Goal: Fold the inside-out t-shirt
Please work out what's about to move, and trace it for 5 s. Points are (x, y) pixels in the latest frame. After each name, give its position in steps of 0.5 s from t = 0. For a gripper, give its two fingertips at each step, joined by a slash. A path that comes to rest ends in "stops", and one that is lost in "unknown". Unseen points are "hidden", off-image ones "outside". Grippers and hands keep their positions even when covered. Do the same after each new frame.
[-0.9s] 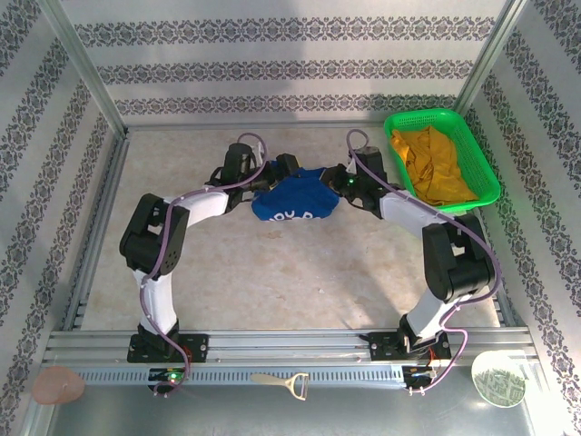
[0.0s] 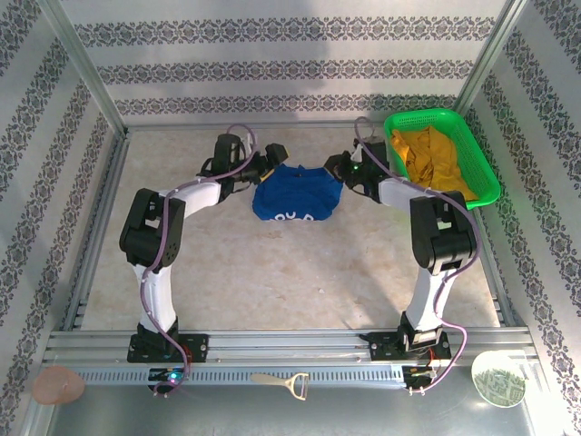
blue t-shirt: (297, 193) (297, 193) (297, 193) (297, 193) (297, 193) (300, 195) (233, 173) (206, 173) stops
robot's left gripper: (273, 169)/(288, 156) (274, 165)/(288, 151) (268, 167)/(283, 153) (245, 173)/(265, 160) (257, 199)/(279, 188) (278, 204)/(278, 204) (212, 177)/(213, 177) (156, 180)/(184, 176) (142, 166)/(174, 157) (161, 224)/(192, 219) (171, 211)/(201, 210)
robot's right gripper: (324, 165)/(325, 166) (320, 165)/(320, 166) (318, 162)/(319, 164) (320, 159)/(321, 161) (313, 198)/(315, 200) (315, 198)/(316, 200) (342, 171)/(351, 182) (361, 204)/(377, 220) (387, 202)/(415, 219) (395, 214)/(428, 222) (378, 206)/(409, 207)

